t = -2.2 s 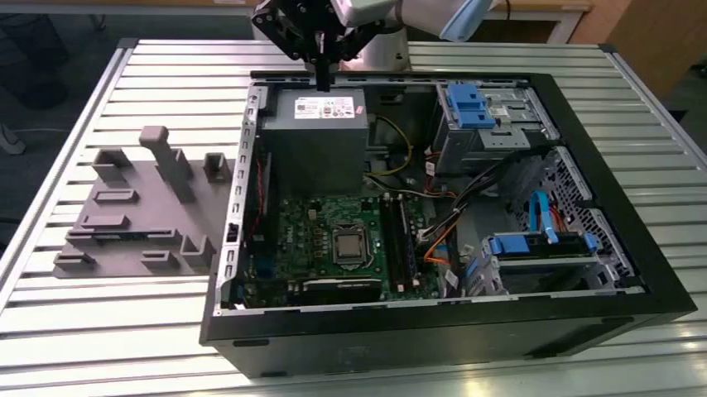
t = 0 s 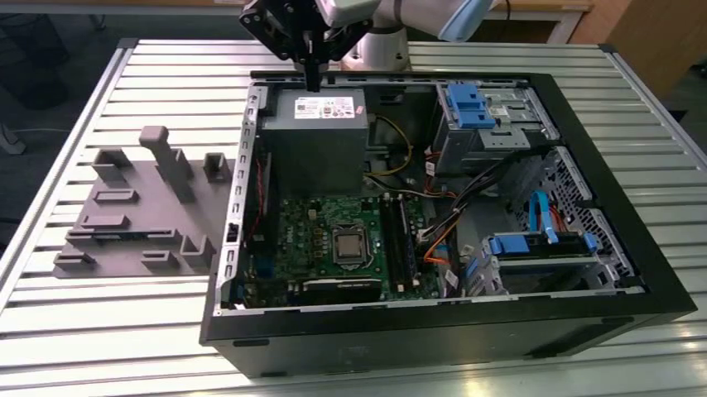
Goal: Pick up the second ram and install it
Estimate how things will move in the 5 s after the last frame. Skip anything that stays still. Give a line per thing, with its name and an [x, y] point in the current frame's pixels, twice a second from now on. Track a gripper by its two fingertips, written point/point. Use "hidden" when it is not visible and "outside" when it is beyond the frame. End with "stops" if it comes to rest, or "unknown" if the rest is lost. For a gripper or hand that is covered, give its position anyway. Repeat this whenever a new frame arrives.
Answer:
gripper: [313, 89]/[313, 89] [312, 89]/[311, 89] [310, 89]/[310, 89] [309, 89]/[309, 89] [308, 89]/[307, 89] [306, 89]/[306, 89] [305, 89]/[305, 89] [303, 89]/[303, 89] [301, 89]/[300, 89] [298, 90]/[298, 90] [293, 90]/[293, 90]

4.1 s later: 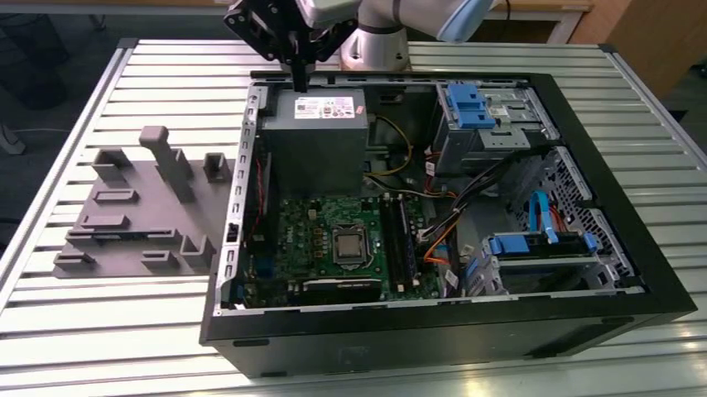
gripper: [300, 89]/[300, 89] [298, 90]/[297, 90] [292, 90]/[292, 90] [287, 90]/[287, 90] [283, 91]/[283, 91] [281, 91]/[280, 91] [276, 91]/[275, 91] [267, 92]/[267, 92] [261, 93]/[260, 93] stops

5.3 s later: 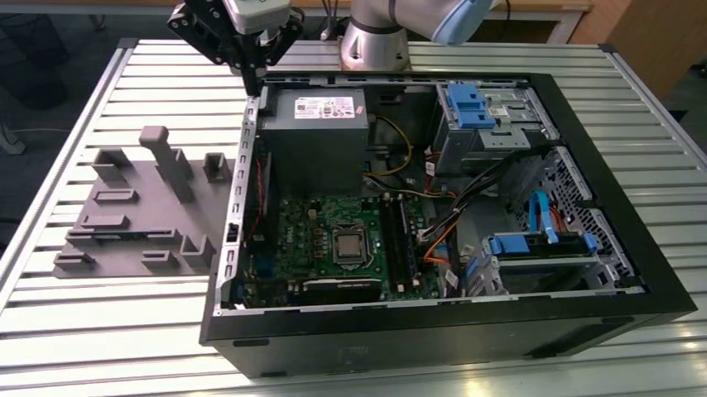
gripper: [256, 93]/[255, 93] [252, 93]/[251, 93] [250, 93]/[250, 93] [249, 93]/[249, 93] [249, 94]/[248, 94] [247, 94]/[247, 94] [245, 94]/[244, 94] [244, 97]/[243, 97] [240, 100]/[239, 100] [229, 101]/[228, 101] [220, 103]/[220, 103]

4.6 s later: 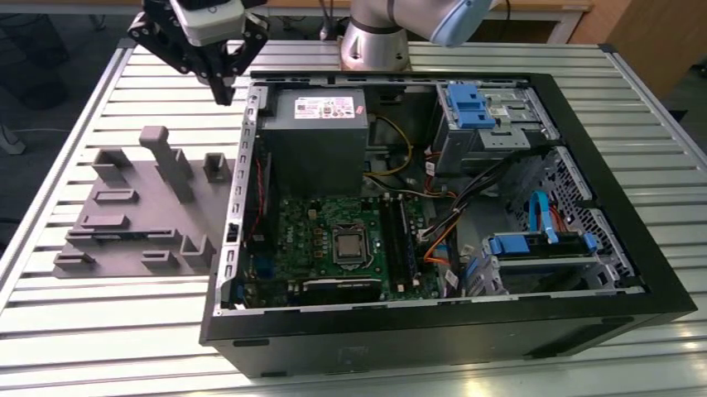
gripper: [227, 102]/[226, 102] [219, 104]/[218, 104] [208, 106]/[207, 106] [200, 108]/[199, 108] [193, 109]/[193, 109] [185, 110]/[185, 110] [180, 112]/[180, 111] [177, 113]/[177, 113] [175, 115]/[174, 115] [169, 117]/[168, 117] [164, 119]/[164, 119]

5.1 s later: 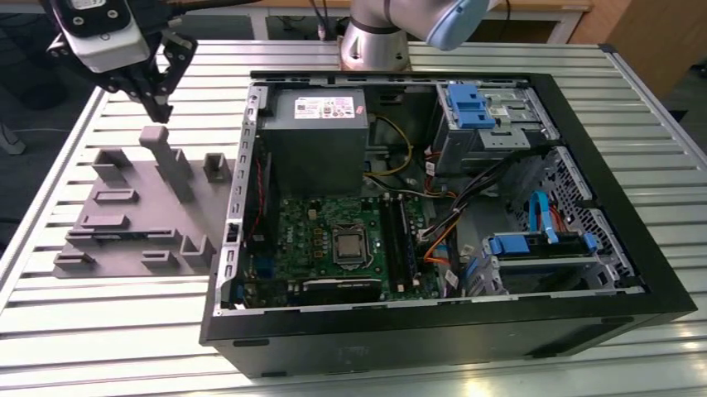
gripper: [164, 119]/[163, 119] [158, 121]/[158, 121] [150, 124]/[149, 124] [139, 127]/[139, 127] [129, 132]/[129, 132] [122, 137]/[121, 137] [111, 143]/[110, 143] [100, 147]/[99, 147] [89, 151]/[89, 151] [80, 154]/[79, 154] [70, 155]/[69, 155]

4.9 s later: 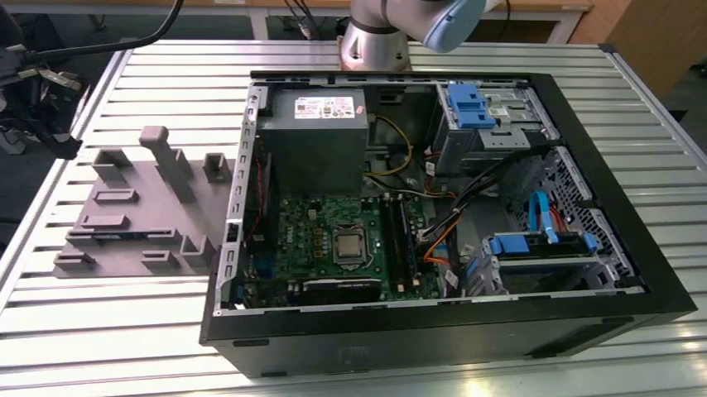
gripper: [72, 155]/[72, 155] [60, 156]/[60, 156] [56, 157]/[55, 157] stops

